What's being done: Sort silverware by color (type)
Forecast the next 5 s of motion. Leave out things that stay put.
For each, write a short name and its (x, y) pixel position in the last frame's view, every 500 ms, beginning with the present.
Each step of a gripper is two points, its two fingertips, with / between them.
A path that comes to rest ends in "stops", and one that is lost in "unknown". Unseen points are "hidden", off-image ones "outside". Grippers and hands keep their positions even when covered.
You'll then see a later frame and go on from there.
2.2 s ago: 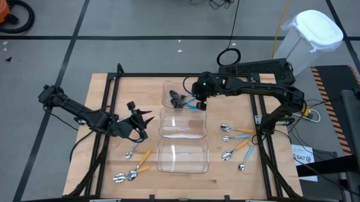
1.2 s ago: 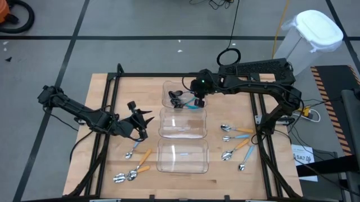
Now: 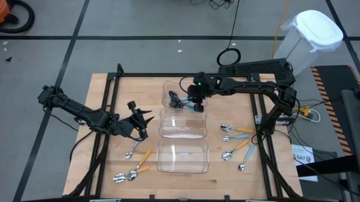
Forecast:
robot's left gripper: (152, 111)/(154, 117) (152, 111)/(154, 117) (152, 111)/(154, 117) (152, 111)/(154, 117) (152, 111)/(154, 117) (152, 111)/(154, 117) (152, 111)/(155, 116) (154, 115)/(156, 121) (155, 120)/(156, 125) (150, 128)/(151, 134) (147, 131)/(149, 136)
robot's right gripper: (188, 100)/(188, 97) (190, 99)/(190, 97) (191, 99)/(191, 97) (192, 100)/(192, 98) (190, 101)/(190, 95) (190, 113)/(190, 106) (201, 125)/(202, 118) (212, 144)/(213, 136) (220, 153)/(221, 146) (215, 155)/(216, 148) (215, 163)/(216, 156)

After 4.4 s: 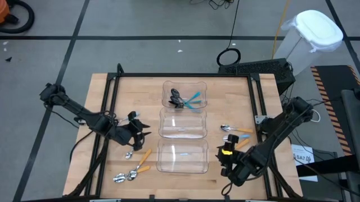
robot's left gripper: (150, 127)/(151, 133) (147, 130)/(149, 136) (147, 133)/(149, 138) (141, 132)/(144, 136) (140, 134)/(142, 138) (138, 136)/(141, 140) (137, 137)/(140, 141) (135, 140)/(138, 144) (137, 142)/(138, 144) (137, 142)/(137, 142) (141, 142)/(142, 143)
robot's right gripper: (216, 154)/(217, 147) (214, 162)/(215, 155) stops

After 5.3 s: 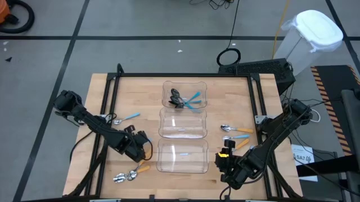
metal spoon with light blue handle: (141, 146) (140, 145) (141, 140) (146, 131) (150, 117) (155, 113) (161, 112) (165, 109) (171, 111) (177, 115) (179, 117)
robot's left gripper: (142, 142)/(143, 143) (142, 141)/(142, 142) (143, 138)/(144, 139) (150, 129)/(150, 130) (155, 113)/(155, 114) (158, 110)/(158, 110) (166, 111)/(166, 112) (170, 107)/(170, 108) (174, 112)/(174, 113) (181, 115)/(181, 116) (183, 119)/(183, 120)
robot's right gripper: (215, 161)/(215, 154) (215, 161)/(215, 154) (215, 161)/(215, 154) (214, 158)/(214, 151) (213, 149)/(214, 142) stops

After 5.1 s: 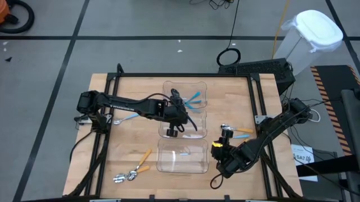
metal spoon with light blue handle: (179, 118) (182, 121) (183, 122) stops
robot's left gripper: (183, 119)/(183, 120) (185, 121)/(185, 122) (185, 122)/(185, 123) (187, 123)/(187, 124) (187, 123)/(186, 124) (186, 124)/(186, 125) (187, 122)/(187, 126) (186, 122)/(185, 126) (166, 118)/(165, 123) (148, 115)/(147, 120) (143, 113)/(143, 117)

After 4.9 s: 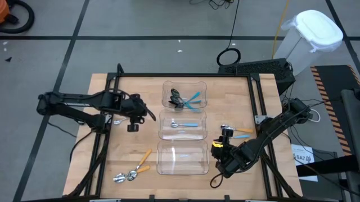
robot's left gripper: (145, 114)/(144, 118) (139, 108)/(140, 112) (134, 106)/(136, 110) (132, 109)/(134, 112) (134, 111)/(136, 114) (136, 111)/(138, 114) (134, 112)/(137, 115) (136, 113)/(137, 115) (137, 112)/(137, 113) (139, 113)/(139, 114) (139, 115)/(139, 115)

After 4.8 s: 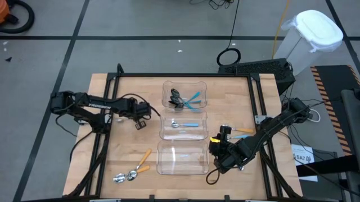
metal spoon with light blue handle: (128, 117) (129, 117) (129, 118) (129, 118) (129, 118) (129, 118) (133, 117) (138, 116) (142, 117) (147, 117) (152, 116)
robot's left gripper: (139, 114)/(139, 115) (139, 115)/(139, 115) (135, 111)/(137, 113) (136, 108)/(138, 112) (134, 110)/(137, 114) (136, 113)/(137, 114) (141, 112)/(142, 113) (148, 110)/(149, 112) (151, 114)/(151, 116) (158, 115)/(158, 117) (163, 111)/(164, 113)

